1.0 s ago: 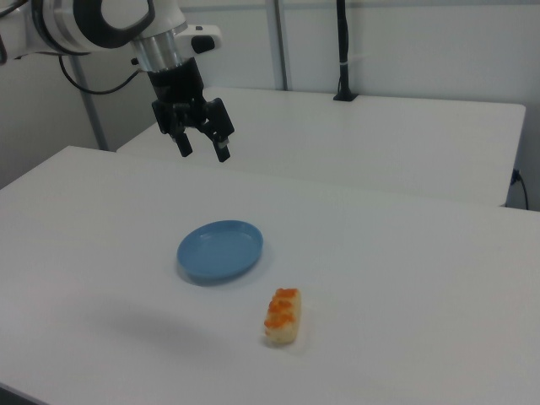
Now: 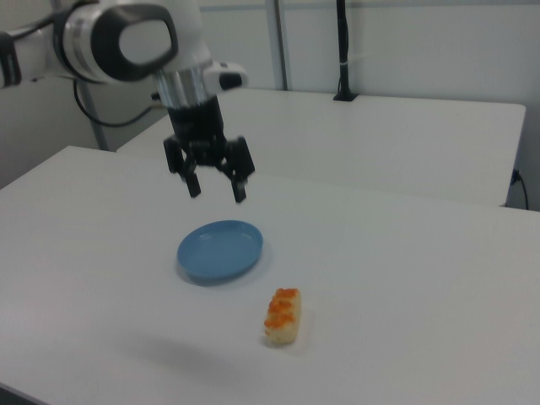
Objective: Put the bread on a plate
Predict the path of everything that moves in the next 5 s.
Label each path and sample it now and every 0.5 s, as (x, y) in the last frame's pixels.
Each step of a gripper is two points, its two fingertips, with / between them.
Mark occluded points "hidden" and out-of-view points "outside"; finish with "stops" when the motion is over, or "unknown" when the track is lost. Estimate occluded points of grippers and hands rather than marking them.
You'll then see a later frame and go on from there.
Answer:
toasted bread roll: (283, 316) (283, 316) (283, 316) (283, 316) (282, 316) (279, 316) (277, 316) (276, 311) (253, 267) (231, 234) (216, 217)
gripper: (241, 201)/(200, 197) (264, 254)/(222, 248) (284, 289)/(239, 289) (301, 298)/(257, 297) (299, 306)/(256, 304) (300, 309)/(258, 307) (297, 312)/(262, 310) (288, 314)/(272, 313) (264, 268)/(248, 267) (222, 230)/(209, 226) (216, 210)/(205, 206)

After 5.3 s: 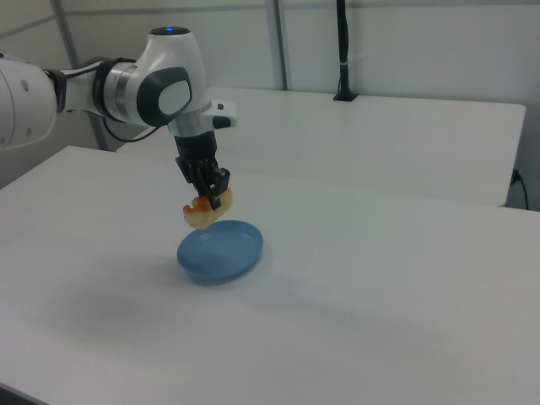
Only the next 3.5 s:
toasted bread roll: (208, 208) (213, 224) (218, 240) (222, 244) (224, 246) stops
gripper: (218, 208)/(208, 203) (222, 228)/(213, 223) (228, 243)/(220, 239) (234, 244)/(219, 236) (239, 233)/(220, 222) (231, 180)/(202, 176) (208, 140)/(173, 135) (213, 148)/(185, 138)

